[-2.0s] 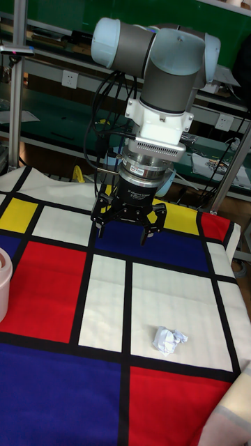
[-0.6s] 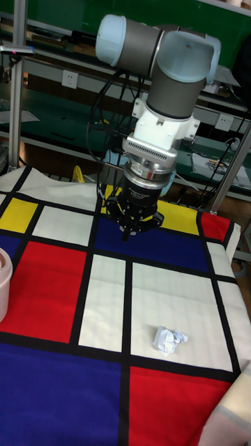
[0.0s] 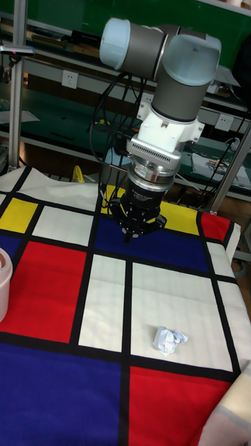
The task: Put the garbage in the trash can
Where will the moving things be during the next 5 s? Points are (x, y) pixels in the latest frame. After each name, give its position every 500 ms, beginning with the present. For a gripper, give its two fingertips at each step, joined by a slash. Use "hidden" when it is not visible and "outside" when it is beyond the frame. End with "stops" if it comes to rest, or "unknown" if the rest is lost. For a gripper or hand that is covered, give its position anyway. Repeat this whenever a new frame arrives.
black two-finger gripper: (125, 243)/(128, 243) (133, 248)/(136, 249) (142, 256)/(145, 257) (155, 277)/(158, 278) (159, 285)/(162, 286) (163, 292)/(167, 293) (167, 294)/(170, 295) (169, 295)/(173, 296) (173, 298)/(176, 299) (176, 305)/(179, 305) (175, 315)/(182, 315)

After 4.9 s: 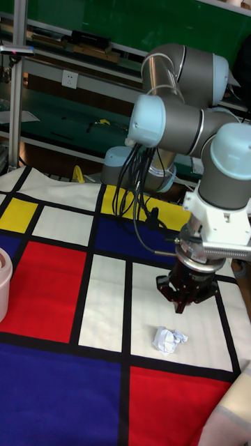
black two-finger gripper: (177, 313)/(180, 313) (165, 322)/(190, 322) (158, 332)/(200, 329) (162, 346)/(202, 342) (157, 350)/(197, 346) (154, 352)/(191, 349) (153, 349)/(187, 348) (155, 347)/(188, 346) (156, 345)/(190, 345) (157, 343)/(189, 343) (156, 341)/(180, 341)

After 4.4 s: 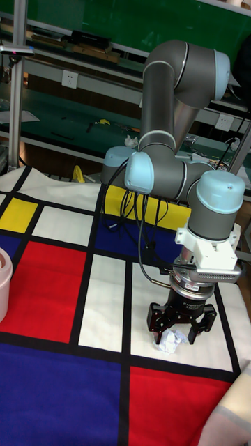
crumpled white paper: (169, 341) (168, 338) (166, 336) (165, 334) (147, 317) (129, 299) (130, 294) (149, 300) (167, 305) (153, 298) (138, 291)
black two-finger gripper: (158, 344)/(191, 344) (156, 342)/(182, 342) (155, 340)/(173, 340) (154, 338)/(166, 338) (136, 322)/(148, 321) (118, 305)/(130, 304) (118, 300)/(131, 299) (137, 304)/(150, 303) (156, 308)/(169, 308) (140, 301)/(153, 302) (124, 294)/(138, 296)

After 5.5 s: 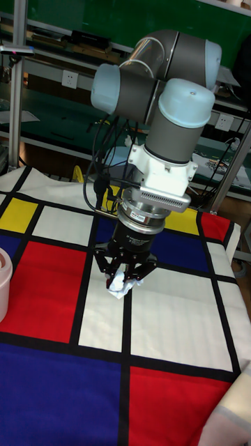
crumpled white paper: (123, 285) (113, 281) (103, 277) (88, 270) (72, 262) (59, 256) (50, 254) (39, 250) (24, 246) (9, 242) (6, 245)
black two-finger gripper: (108, 288)/(122, 290) (98, 284)/(112, 287) (87, 281)/(102, 283) (71, 273)/(85, 275) (55, 266)/(68, 268) (42, 260)/(54, 262) (32, 257)/(45, 259) (23, 254)/(34, 256) (12, 251)/(18, 252) (2, 247)/(3, 249) (0, 251)/(0, 252)

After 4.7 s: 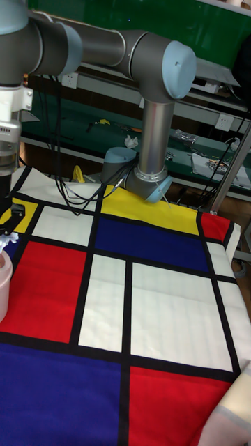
crumpled white paper: (5, 241) (7, 248) (8, 254) (8, 257) (7, 245) (6, 242) (5, 245) (5, 249) (5, 252) stops
pink trash can: (5, 284) (5, 287) (4, 289) (4, 291) (4, 290) (4, 289) (3, 289) stops
black two-finger gripper: (0, 247)/(0, 248) (0, 253)/(0, 255) (0, 260)/(0, 261) (0, 263)/(0, 264) (0, 250)/(0, 251) (0, 249)/(0, 250) (0, 251)/(0, 253) (0, 255)/(0, 256) (0, 258)/(0, 259) stops

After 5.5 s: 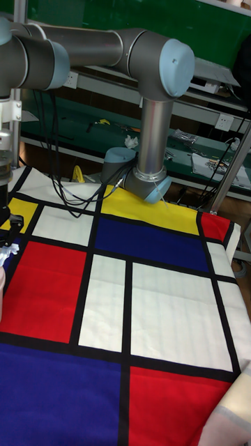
crumpled white paper: (6, 253) (7, 253) (8, 253) (8, 252) (8, 251) (7, 249) (7, 248) (7, 248) (7, 247) (5, 245) (4, 244)
pink trash can: (2, 291) (3, 291) (4, 291) (7, 293) (9, 294) stops
black two-finger gripper: (0, 259)/(0, 260) (0, 259)/(0, 260) (0, 259)/(0, 259) (0, 257)/(2, 257) (0, 256)/(5, 255) (0, 253)/(4, 252) (0, 248)/(3, 248) (0, 243)/(1, 243) stops

